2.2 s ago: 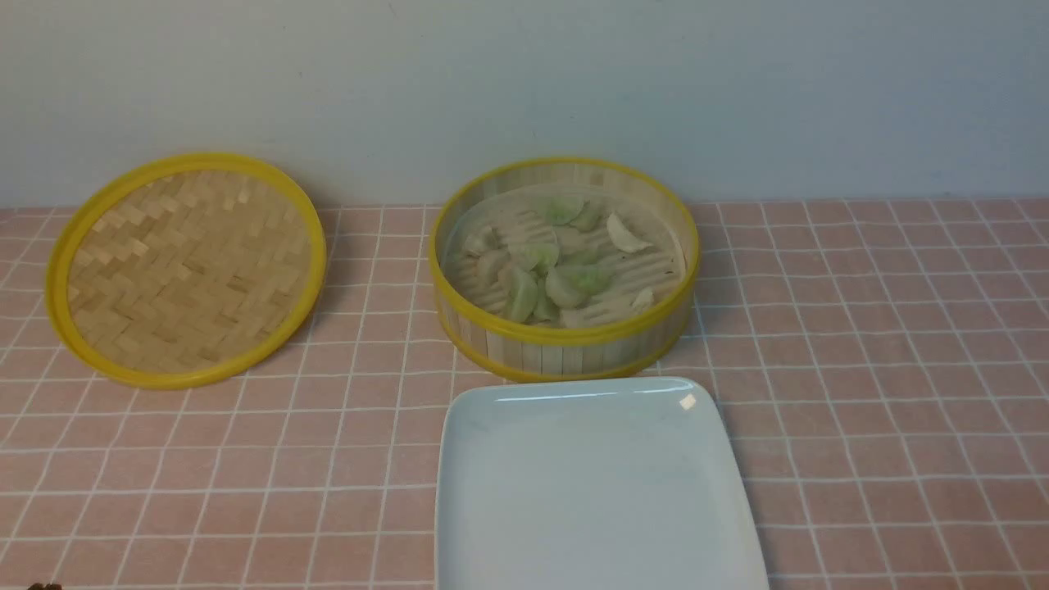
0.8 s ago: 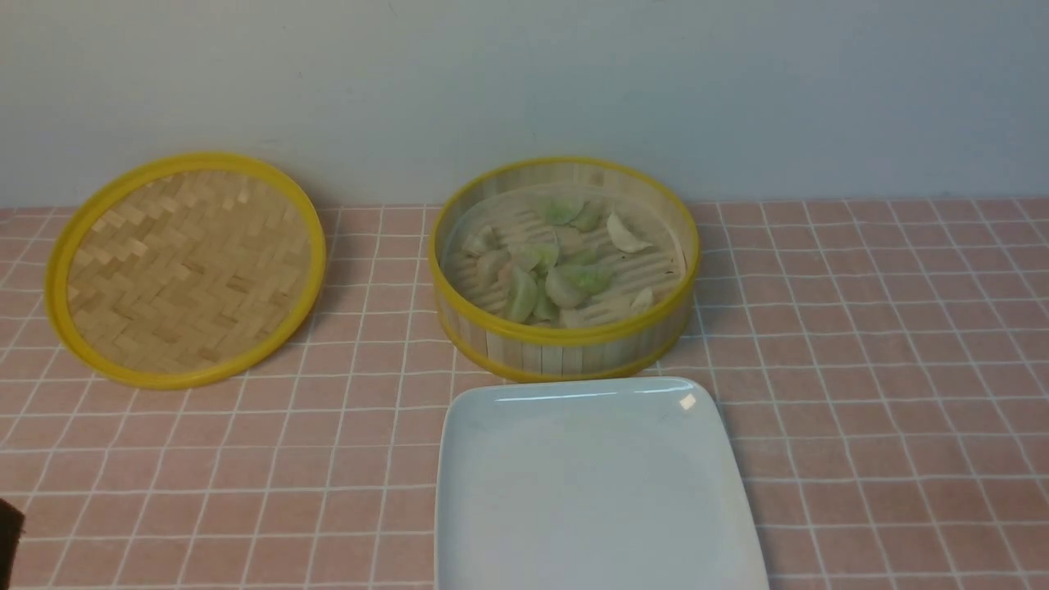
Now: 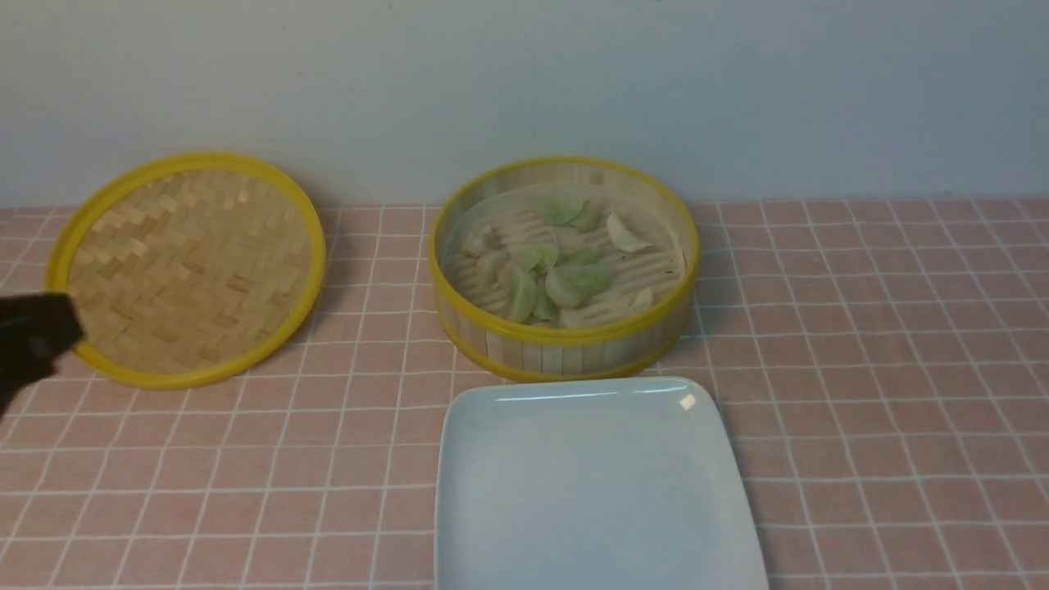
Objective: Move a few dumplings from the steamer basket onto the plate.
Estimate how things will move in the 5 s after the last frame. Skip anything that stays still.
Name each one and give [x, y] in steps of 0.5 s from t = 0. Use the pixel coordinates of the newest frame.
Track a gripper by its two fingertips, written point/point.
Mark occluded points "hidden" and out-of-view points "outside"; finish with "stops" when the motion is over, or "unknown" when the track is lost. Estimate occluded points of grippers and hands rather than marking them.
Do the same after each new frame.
green dumpling: [521, 295] [521, 295] [521, 295] [521, 296] [503, 269] [496, 310] [543, 486] [529, 511] stops
green dumpling: [585, 277] [585, 277] [585, 277] [585, 277] [585, 277] [585, 277] hidden [585, 277] [585, 277] [585, 277] [602, 220]
robot's left gripper: [56, 313]/[56, 313] [350, 317]/[350, 317] [494, 271]/[503, 274] [507, 271]/[543, 286] [512, 255]/[530, 262] [484, 229]/[505, 238] [560, 423]/[580, 435] [523, 386]/[553, 403] [290, 254]/[290, 254] [219, 319]/[219, 319] [210, 315]/[210, 315]
robot's right gripper: outside [963, 355]/[963, 355] [918, 347]/[918, 347] [917, 339]/[917, 339] [916, 340]/[916, 340] [894, 350]/[894, 350] [891, 353]/[891, 353] [864, 269]/[864, 269] [655, 222]/[662, 218] [582, 277]/[611, 253] [591, 271]/[601, 264]

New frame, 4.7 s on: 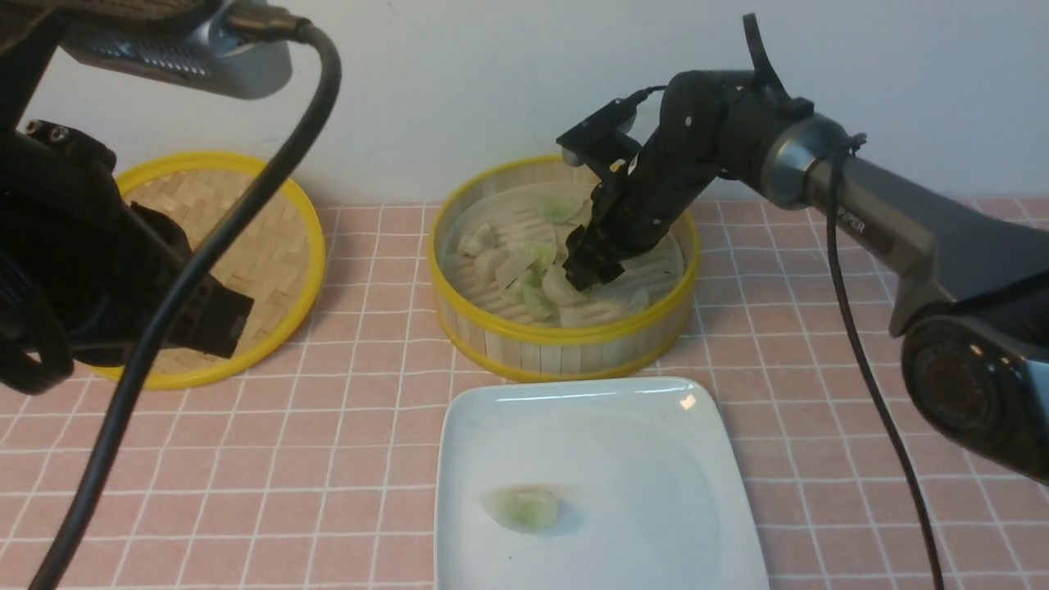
green dumpling: [585, 277] [612, 183] [630, 318] [646, 511] [649, 549] stops
pale pink dumpling: [488, 267] [488, 267] [488, 267] [488, 267] [488, 267] [488, 267] [537, 275] [561, 290] [563, 300] stops
white mesh steamer liner: [564, 261] [564, 261] [564, 261] [564, 261] [564, 261] [564, 261] [582, 249] [602, 260] [612, 275] [612, 268] [608, 254]
green dumpling: [561, 210] [561, 210] [561, 210] [561, 210] [561, 210] [561, 210] [528, 245] [485, 266] [462, 269] stops
green dumpling: [539, 298] [539, 298] [539, 298] [539, 298] [539, 298] [539, 298] [571, 296] hidden hidden hidden [596, 302]
robot's left gripper: [219, 320]/[219, 320] [208, 314]/[208, 314] [216, 299]/[216, 299] [235, 298]/[235, 298] [224, 318]/[224, 318] stops
robot's right gripper: [577, 283]/[604, 260] [594, 191]/[606, 185] [665, 399]/[678, 393] [609, 484]/[656, 455] [578, 269]/[623, 248] [544, 289]/[580, 274] [562, 235]/[581, 229] [585, 281]/[605, 274] [580, 287]/[602, 279] [573, 286]/[605, 275] [590, 241]/[608, 234]

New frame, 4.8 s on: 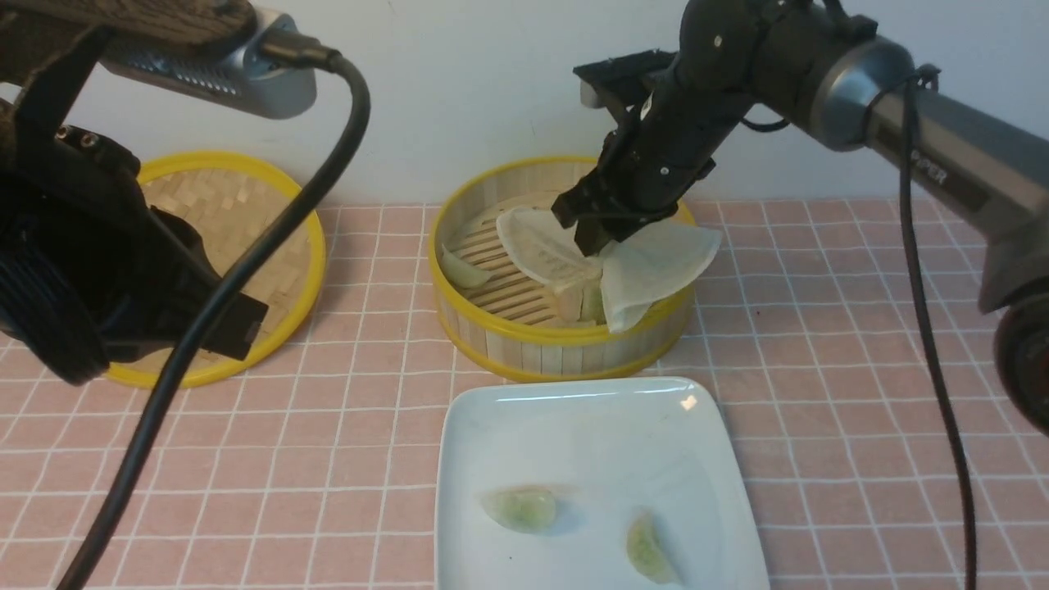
pale pink dumpling: [567, 300] [567, 300] [567, 300] [575, 297] [584, 293] [586, 293] [584, 298] [604, 210] [624, 335] [628, 480] [622, 492]
white mesh steamer liner: [610, 259] [605, 245] [603, 238] [610, 252] [619, 268] stops
robot's right gripper: [585, 247]/[605, 239] [586, 215]/[604, 207] [582, 196]/[600, 189] [592, 175]/[610, 168] [583, 265]/[604, 257] [572, 270]/[604, 258] [560, 299]/[589, 284] [570, 239]/[589, 230] [616, 369]/[639, 357] [594, 462]/[637, 442] [832, 250]/[842, 245]

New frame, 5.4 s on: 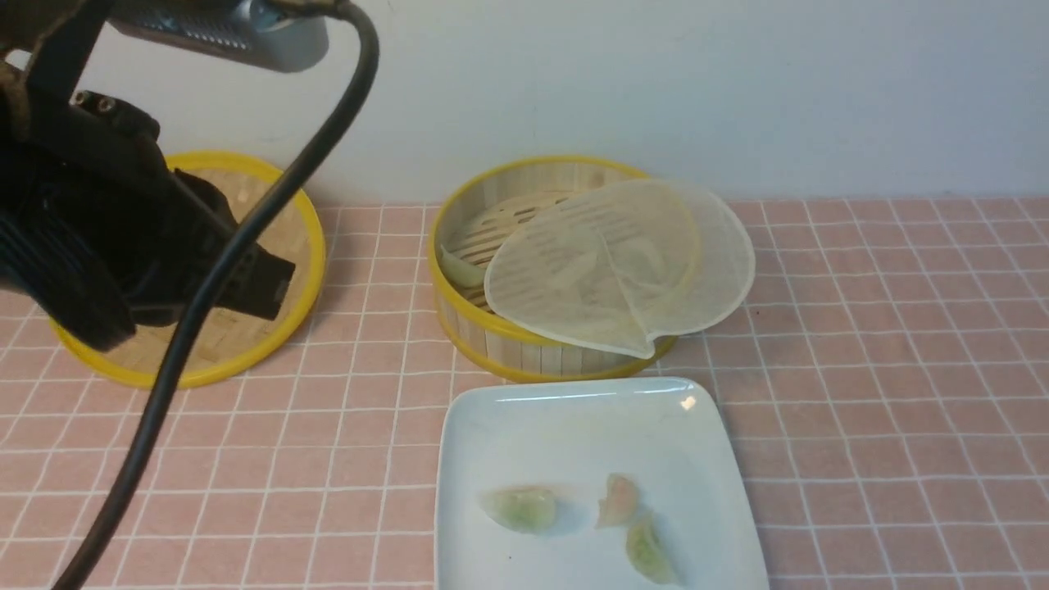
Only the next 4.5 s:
robot's left gripper: [258, 280]/[258, 280] [255, 271]/[255, 271] [67, 342]/[67, 342] [56, 388]/[56, 388] [34, 566]/[34, 566] outside stops

